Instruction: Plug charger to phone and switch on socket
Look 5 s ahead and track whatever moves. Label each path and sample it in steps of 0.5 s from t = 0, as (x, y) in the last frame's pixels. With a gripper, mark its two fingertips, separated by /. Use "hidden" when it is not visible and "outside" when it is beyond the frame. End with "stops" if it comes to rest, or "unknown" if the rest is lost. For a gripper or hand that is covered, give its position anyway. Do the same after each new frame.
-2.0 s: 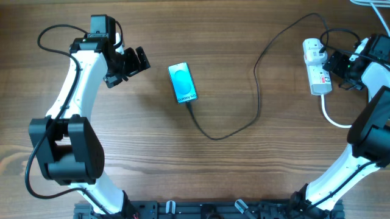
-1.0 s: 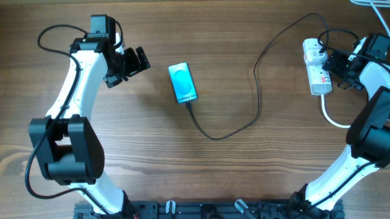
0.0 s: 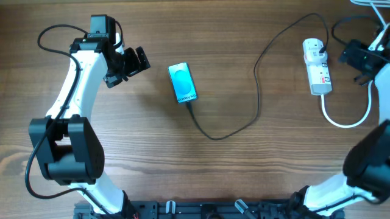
robot's left gripper: (123, 79)/(148, 66) (123, 79)/(148, 66) (123, 79)/(148, 66) (123, 79)/(148, 66) (128, 76)/(153, 64) (121, 58)/(155, 52) (95, 99)/(132, 101) (101, 132)/(133, 134) (90, 108)/(125, 120) (101, 119)/(128, 113) (101, 119)/(128, 113)
robot's right gripper: (347, 52)/(376, 66) (322, 68)/(345, 85) (325, 61)/(348, 78) (327, 57)/(350, 73) stops

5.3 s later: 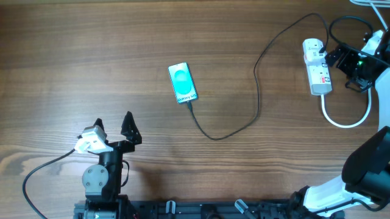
robot's right gripper: (327, 56)/(350, 73) (329, 55)/(353, 71) (320, 44)/(361, 46) (321, 114)/(364, 118) (300, 113)/(338, 114) (295, 121)/(344, 103) (290, 125)/(341, 110) (275, 117)/(313, 103) (275, 116)/(309, 108) (290, 110)/(324, 112) (290, 110)/(324, 112)

